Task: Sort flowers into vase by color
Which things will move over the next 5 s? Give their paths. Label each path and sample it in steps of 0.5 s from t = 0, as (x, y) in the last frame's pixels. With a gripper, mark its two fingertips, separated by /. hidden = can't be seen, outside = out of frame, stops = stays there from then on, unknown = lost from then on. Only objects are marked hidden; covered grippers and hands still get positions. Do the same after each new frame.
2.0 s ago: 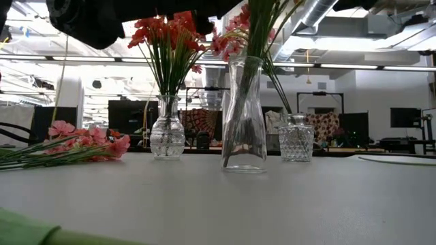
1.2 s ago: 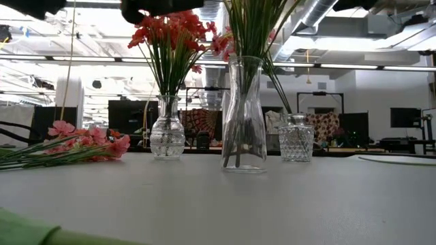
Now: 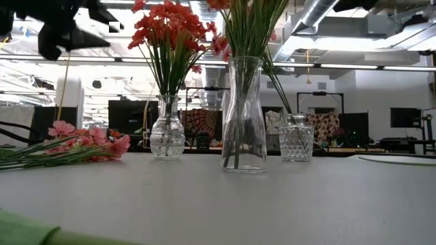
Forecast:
red flower bunch: (74, 144) (74, 144) (74, 144) (74, 144) (74, 144) (74, 144) (74, 144) (74, 144) (74, 144) (77, 141) (84, 133)
robot's left gripper: (112, 41)/(124, 26) (107, 32)/(119, 18) (127, 17)/outside (131, 33)/(142, 18) (75, 83)/(94, 79) (65, 112)/(85, 114) (62, 134)/(80, 142) (57, 148)/(71, 158) (60, 147)/(73, 158) (71, 154)/(72, 155) (79, 145)/(79, 145)
robot's right gripper: outside/(337, 11) outside/(337, 11) outside/(337, 11) (345, 3)/(339, 16) (341, 15)/(336, 26) (338, 18)/(332, 28) stops

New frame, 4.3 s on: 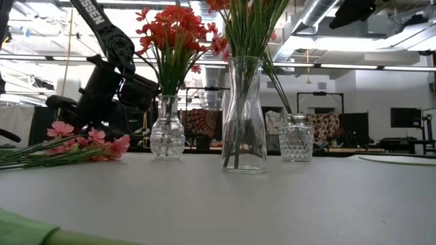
red flower bunch: (74, 144) (81, 136) (88, 122) (97, 83) (118, 43) (131, 13) (137, 0) hidden (231, 0) (240, 2) (241, 13)
robot's left gripper: (66, 151)/(73, 156) (73, 152)/(73, 152) (89, 126)/(89, 126) (102, 83)/(102, 83) (127, 42)/(127, 42) (139, 8)/(139, 8) outside outside outside outside outside

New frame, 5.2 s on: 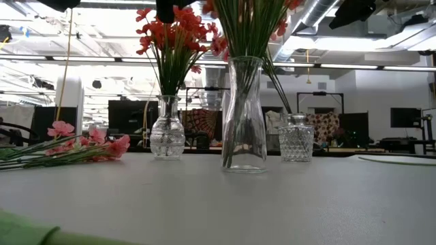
red flower bunch: (242, 17) (241, 24) (240, 32) (239, 39) (239, 43) (239, 46) stops
pink flower sprig: (429, 161) (429, 161) (429, 161) (429, 161) (429, 161) (429, 161) (429, 161) (431, 159) (428, 145) (411, 85) (393, 24)
robot's right gripper: (338, 17)/(333, 28) (340, 15)/(334, 27) outside/(347, 7) outside outside outside outside outside outside outside (408, 6)/(405, 7)

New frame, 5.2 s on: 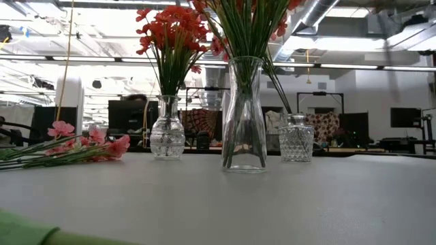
pink flower sprig: (386, 0) (355, 6) (324, 12) (312, 31) (312, 40) (311, 46) (312, 56) (314, 60) stops
robot's right gripper: outside outside (317, 6)/(317, 6) (313, 36)/(313, 36) (312, 44)/(312, 45) (309, 48)/(309, 51) (314, 60)/(316, 64) (340, 58)/(339, 60) (417, 75)/(401, 81) outside outside

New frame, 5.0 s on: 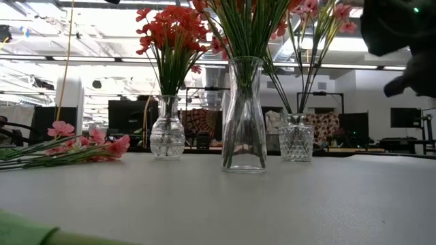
pink tulip: hidden hidden hidden hidden hidden hidden (357, 78) (287, 35) (258, 85) (217, 178) (211, 182)
robot's left gripper: outside outside outside outside outside outside outside outside outside outside (26, 90)/(33, 65)

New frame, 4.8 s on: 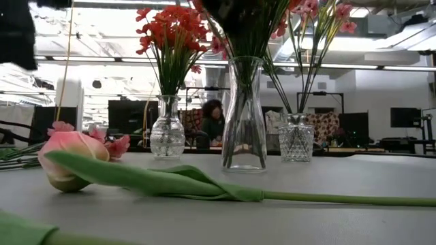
pink flower bunch: (63, 150) (63, 150) (63, 150) (69, 149) (85, 140) (100, 45) hidden hidden hidden hidden hidden
robot's left gripper: (34, 66)/(27, 28) (21, 130)/(39, 117) (21, 169)/(42, 168) (38, 166)/(45, 167) (43, 153)/(44, 153) outside outside outside outside outside outside

